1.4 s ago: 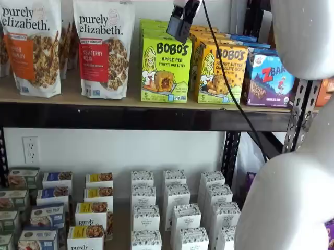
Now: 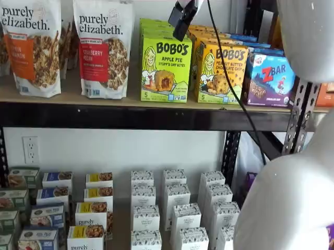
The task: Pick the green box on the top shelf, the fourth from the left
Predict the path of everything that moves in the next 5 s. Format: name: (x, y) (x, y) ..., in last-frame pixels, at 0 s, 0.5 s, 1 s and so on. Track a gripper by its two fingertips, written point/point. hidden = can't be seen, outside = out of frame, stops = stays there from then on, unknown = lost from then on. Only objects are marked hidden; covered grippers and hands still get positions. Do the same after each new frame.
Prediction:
green Bobo's apple pie box: (165, 69) (165, 69) (165, 69) (165, 69) (165, 69) (165, 69) (165, 69) (165, 68) (165, 68) (167, 66) (170, 63)
black two-finger gripper: (177, 40)/(172, 24) (179, 46)/(174, 30) (181, 52)/(176, 36) (182, 56)/(177, 40) (182, 59)/(178, 42) (181, 61)/(178, 44) (179, 62)/(177, 49) (178, 62)/(177, 55) (178, 61)/(177, 56) (180, 58)/(179, 53) (183, 55)/(182, 49)

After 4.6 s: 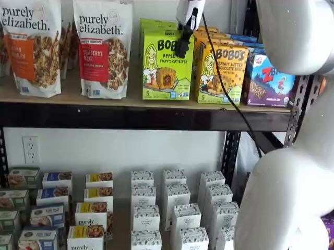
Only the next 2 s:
green Bobo's apple pie box: (168, 65) (171, 62) (174, 60) (181, 65) (190, 73)
black two-finger gripper: (180, 57)/(180, 52) (183, 54)/(183, 49) (187, 51)/(186, 45) (194, 56)/(193, 50) (202, 62)/(200, 56)

